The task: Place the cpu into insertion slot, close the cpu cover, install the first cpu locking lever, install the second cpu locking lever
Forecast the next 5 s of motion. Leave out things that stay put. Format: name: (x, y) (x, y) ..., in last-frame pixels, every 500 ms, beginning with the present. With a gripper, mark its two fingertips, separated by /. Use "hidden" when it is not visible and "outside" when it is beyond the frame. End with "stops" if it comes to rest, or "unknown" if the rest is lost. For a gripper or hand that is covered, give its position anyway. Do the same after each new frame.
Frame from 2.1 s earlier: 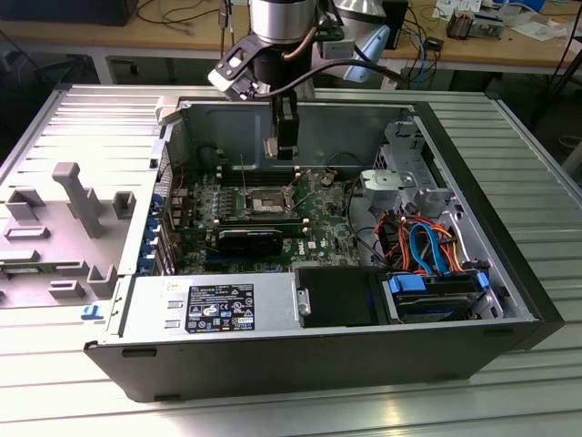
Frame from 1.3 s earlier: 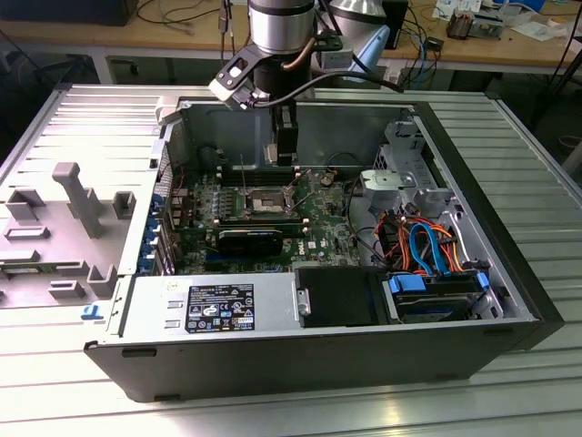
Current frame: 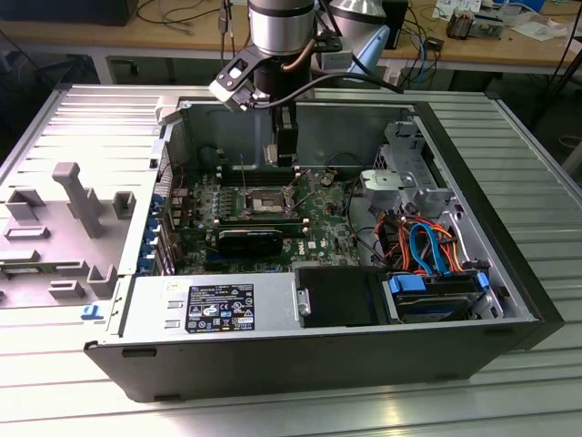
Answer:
silver CPU chip: (281, 154) (281, 154) (281, 155) (281, 156) (281, 157) (281, 158) (281, 158) (281, 159) (280, 161) (279, 165) (277, 169)
gripper: (284, 165)/(281, 147) (284, 165)/(281, 147) (284, 166)/(281, 147) (284, 166)/(281, 148) (284, 167)/(281, 149) (284, 168)/(281, 150) (284, 168)/(281, 150) (284, 169)/(281, 151) (283, 170)/(281, 152) (283, 172)/(280, 154) (281, 178)/(278, 160)

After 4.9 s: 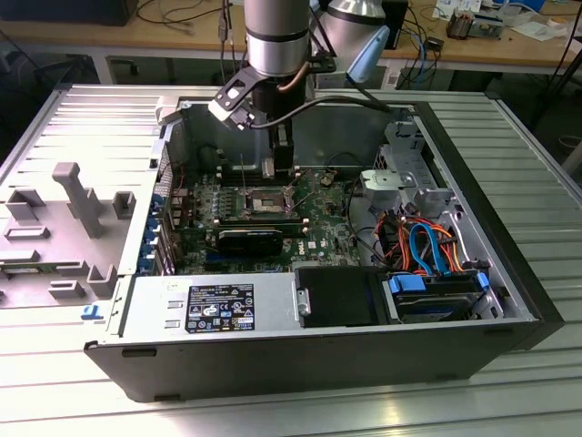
silver CPU chip: (278, 168) (274, 173) (271, 177) (270, 179) (270, 180) (270, 180) (270, 180) (270, 185) (270, 189) stops
gripper: (281, 178)/(278, 160) (278, 183)/(275, 165) (274, 190)/(272, 172) (274, 190)/(272, 172) (274, 190)/(272, 172) (274, 190)/(272, 172) (274, 190)/(272, 172) (273, 197)/(271, 179) stops

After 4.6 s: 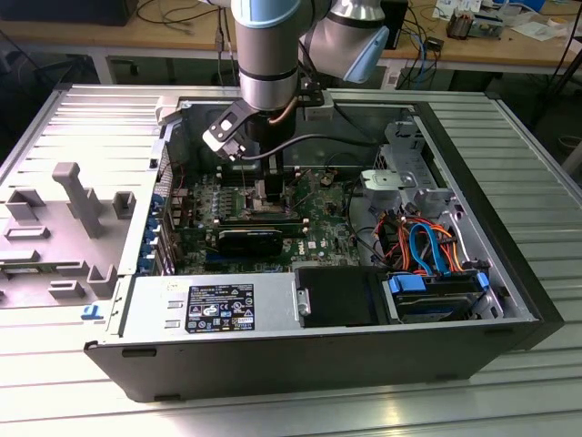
gripper: (273, 200)/(271, 182) (273, 200)/(271, 182) (273, 202)/(271, 184) (272, 203)/(270, 185) (271, 207)/(269, 189) stops

